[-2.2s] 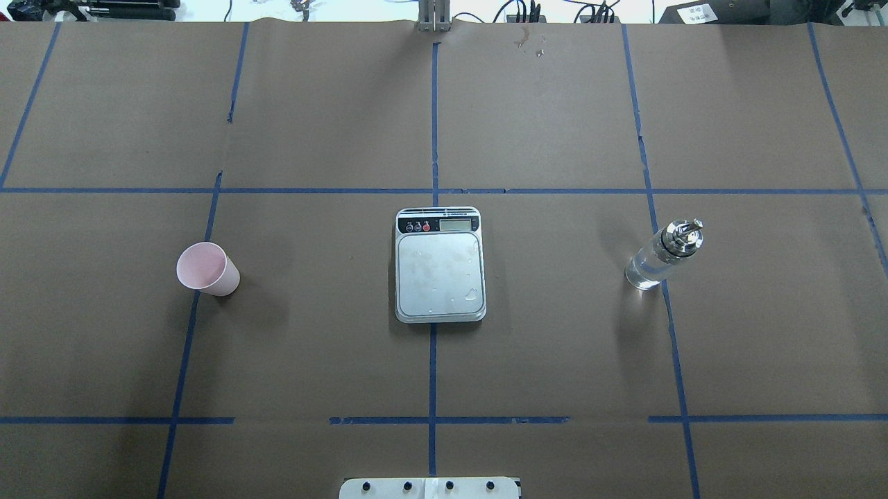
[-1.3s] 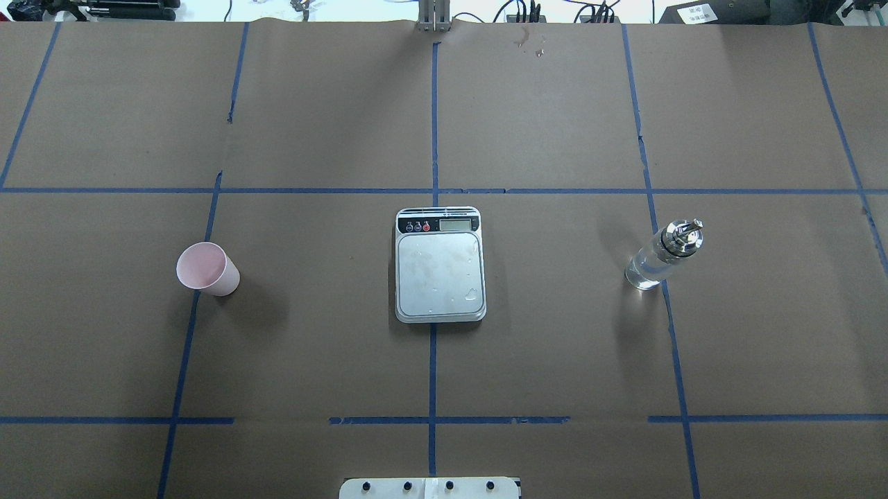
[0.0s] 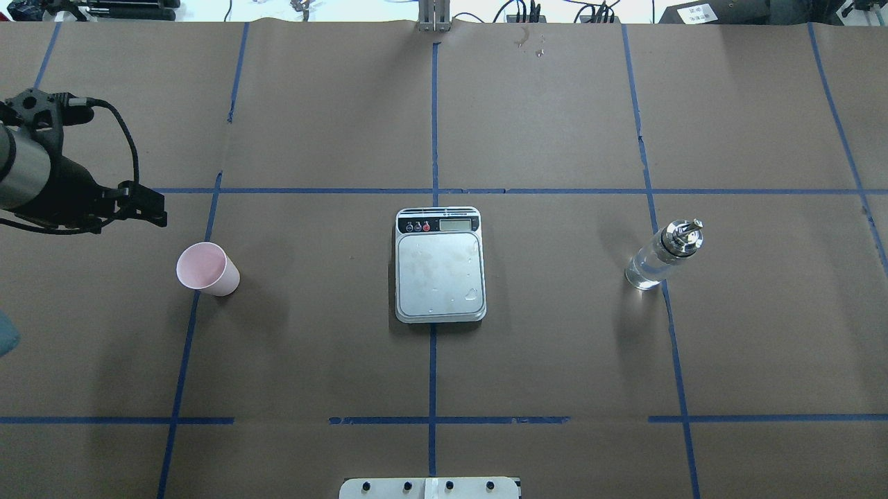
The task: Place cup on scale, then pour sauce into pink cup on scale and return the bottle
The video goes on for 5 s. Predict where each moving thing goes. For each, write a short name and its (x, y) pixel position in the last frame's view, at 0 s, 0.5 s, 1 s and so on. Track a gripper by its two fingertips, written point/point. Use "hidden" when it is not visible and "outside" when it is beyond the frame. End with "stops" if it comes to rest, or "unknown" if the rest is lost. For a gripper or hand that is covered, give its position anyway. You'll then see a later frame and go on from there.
pink cup: (208, 269) (208, 269) (208, 269) (208, 269) (209, 269) (209, 273) (242, 252) (365, 238) (413, 249) (439, 262) (443, 263)
robot's left gripper: (103, 226)/(163, 220) (139, 255)/(195, 248) (150, 272)/(206, 267) (157, 275)/(207, 270) (168, 275)/(206, 271) (190, 279)/(192, 279) (223, 253)/(225, 252) (344, 249)/(346, 248) (416, 266)/(418, 265) (424, 277)/(426, 276) (424, 275)/(426, 274)

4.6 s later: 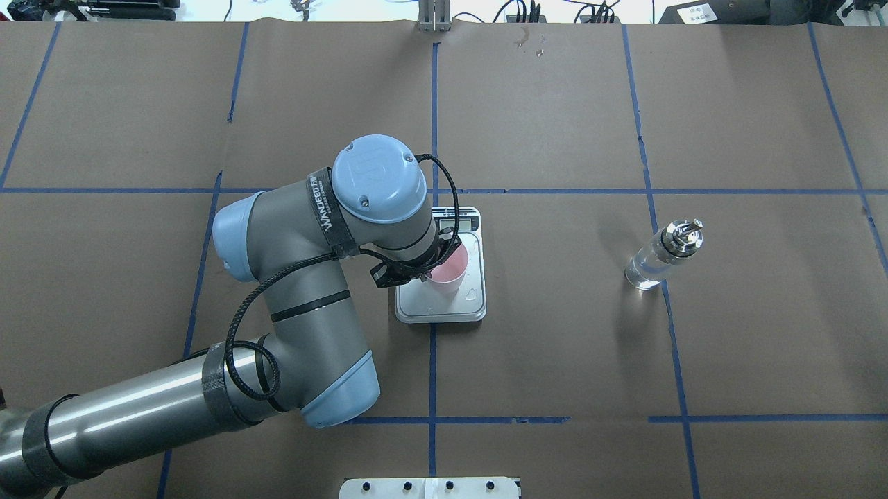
robot's left gripper: (424, 277)/(426, 276) (424, 274)/(426, 273) (418, 273)/(431, 267) (399, 273)/(451, 249) (380, 259)/(438, 237) (272, 221)/(338, 210) (145, 148)/(214, 153) (39, 93)/(109, 114) outside/(48, 105) outside/(8, 123) outside
robot's right gripper: outside outside outside outside outside outside (787, 270)/(854, 282) (691, 318)/(754, 323) (674, 311)/(730, 309) (662, 299)/(717, 294) (647, 292)/(702, 285)

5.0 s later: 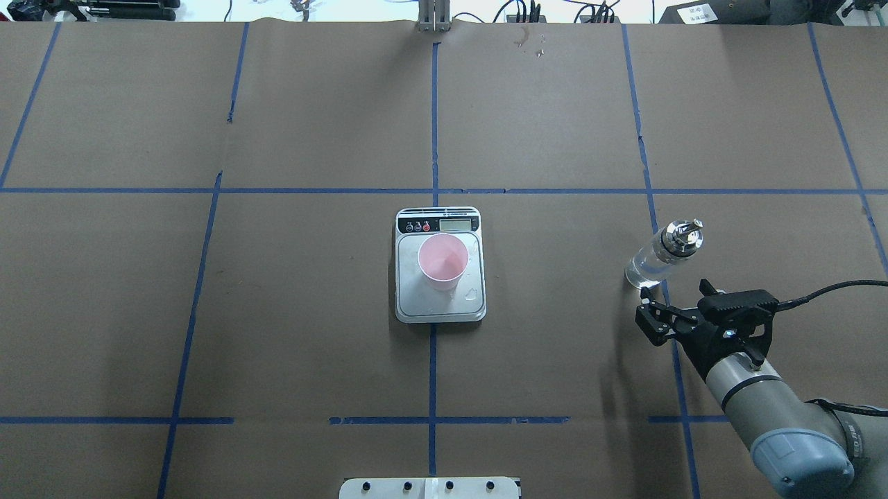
clear glass bottle with metal spout: (663, 255) (663, 255) (663, 255) (663, 254) (659, 251) (651, 250) (649, 232) (623, 195) (602, 166) (594, 162) (581, 162)
robot's right gripper: (647, 292)/(702, 285) (653, 277)/(709, 269) (639, 264)/(695, 257) (634, 254)/(688, 248) (626, 246)/(680, 240) (629, 240)/(669, 235) (624, 217)/(664, 210) (591, 187)/(635, 177) (587, 171)/(631, 150) (570, 171)/(609, 144) (558, 165)/(595, 136)

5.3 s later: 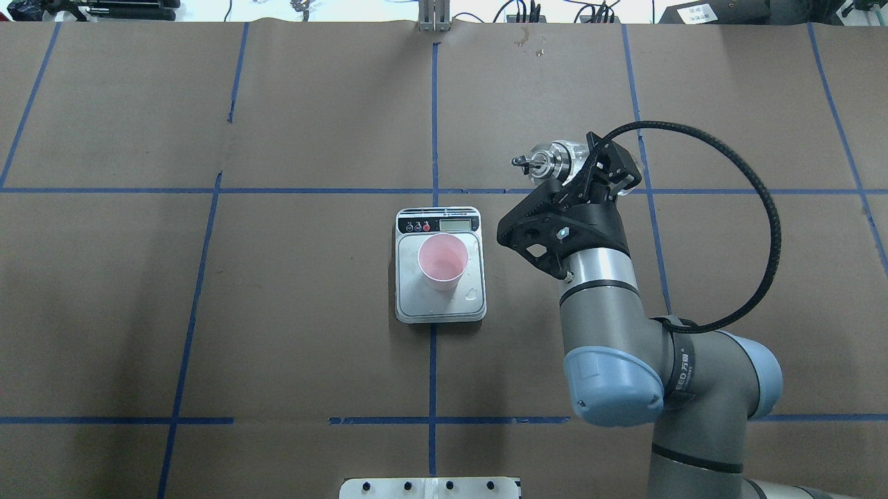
clear glass bottle with metal spout: (577, 166) (565, 194) (556, 211) (547, 213) (550, 208) (555, 202) (559, 197) stops
robot's right gripper: (556, 173)/(589, 143) (544, 201)/(572, 173) (534, 214)/(557, 189) (527, 216)/(547, 192) (533, 209)/(548, 185) (540, 203)/(549, 179) (545, 198)/(549, 176) (549, 194)/(548, 174) stops

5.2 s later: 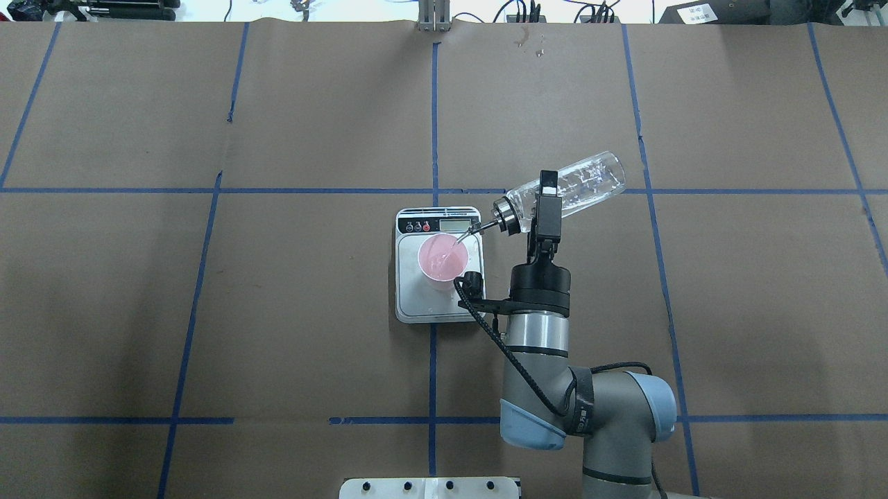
clear glass bottle with metal spout: (558, 194) (551, 200) (541, 202) (537, 201) (548, 197) (597, 187) (638, 186) (674, 190) (684, 193) (681, 203) (677, 211)
robot's right gripper: (543, 192)/(549, 173) (533, 198)/(548, 178) (521, 201)/(545, 179) (506, 195)/(542, 174) (514, 192)/(557, 176) (568, 177)/(609, 174) (629, 166)/(668, 171) (661, 177)/(700, 183) (667, 180)/(706, 187) (665, 190)/(704, 196) (661, 200)/(699, 205)

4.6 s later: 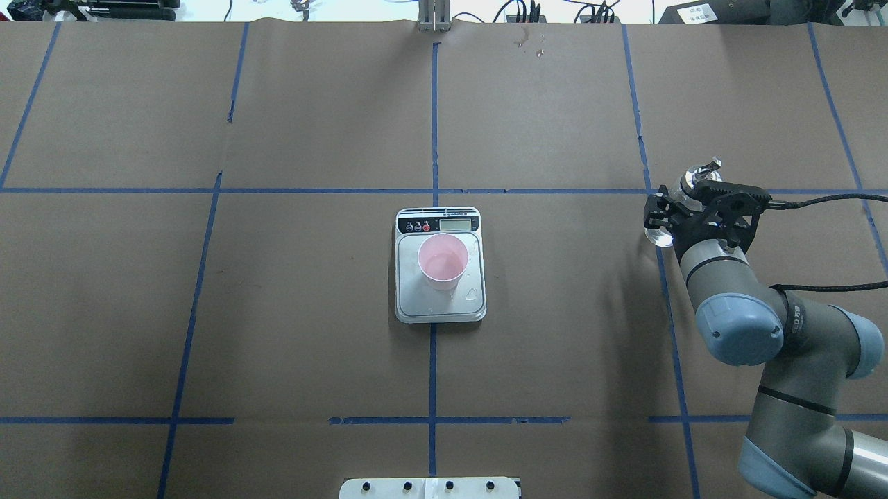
clear glass bottle with metal spout: (680, 205) (677, 212) (674, 220) (672, 226) stops
robot's right gripper: (664, 192)/(703, 197) (661, 201)/(699, 206) (662, 203)/(702, 208) (660, 208)/(716, 215) (650, 219)/(705, 225) (657, 260)/(714, 263) (687, 307)/(755, 308) (708, 299)/(782, 289) (786, 225)/(864, 206) outside outside

